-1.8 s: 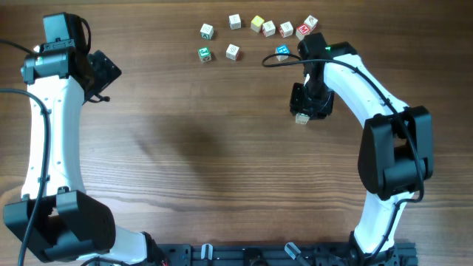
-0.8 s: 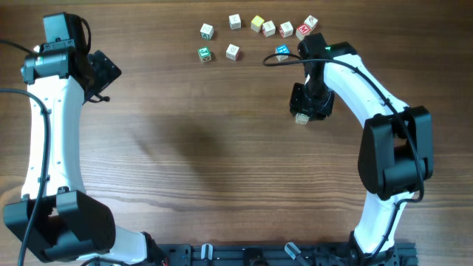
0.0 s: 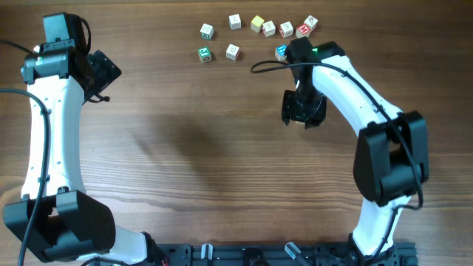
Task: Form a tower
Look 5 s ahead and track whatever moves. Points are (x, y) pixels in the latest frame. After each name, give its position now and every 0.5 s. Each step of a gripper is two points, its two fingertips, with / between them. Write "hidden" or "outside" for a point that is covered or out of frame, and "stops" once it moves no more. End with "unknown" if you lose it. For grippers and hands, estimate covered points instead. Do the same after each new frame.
right gripper: (286, 123)/(307, 127) (287, 118)/(310, 125) (306, 118)/(323, 128) (314, 115)/(329, 123) (308, 112)/(322, 120) (307, 112)/(321, 119) (311, 112)/(325, 119) (301, 104)/(321, 115) (282, 96)/(313, 113) (290, 100)/(314, 114) (297, 106)/(310, 113)

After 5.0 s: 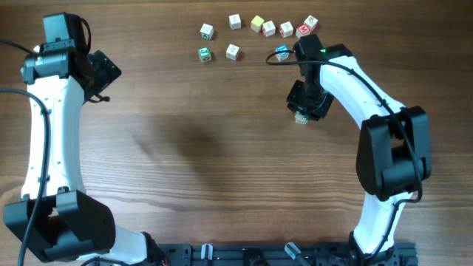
right gripper: (297, 106)/(310, 113) (297, 106)/(310, 113) (296, 104)/(310, 105) (297, 106)/(311, 107) (299, 107)/(313, 110) (299, 107)/(313, 110) (299, 107)/(313, 110) (299, 107)/(313, 110) (297, 110)/(316, 115) (292, 115)/(320, 122) (312, 122)/(351, 135)

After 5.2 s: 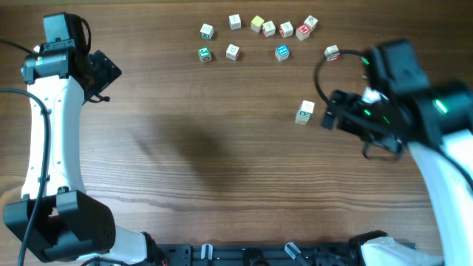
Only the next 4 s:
left gripper: (83, 55)/(111, 76) (83, 55)/(111, 76) (83, 55)/(111, 76) (83, 55)/(111, 76) (81, 44)/(110, 61) (90, 72)/(121, 75) (111, 136)/(146, 125) (120, 143)/(160, 137) (120, 143)/(160, 137)
right gripper: (326, 126)/(370, 142) (388, 116)/(440, 123) (376, 127)/(430, 121) (341, 137)/(386, 129) (333, 136)/(374, 133) stops

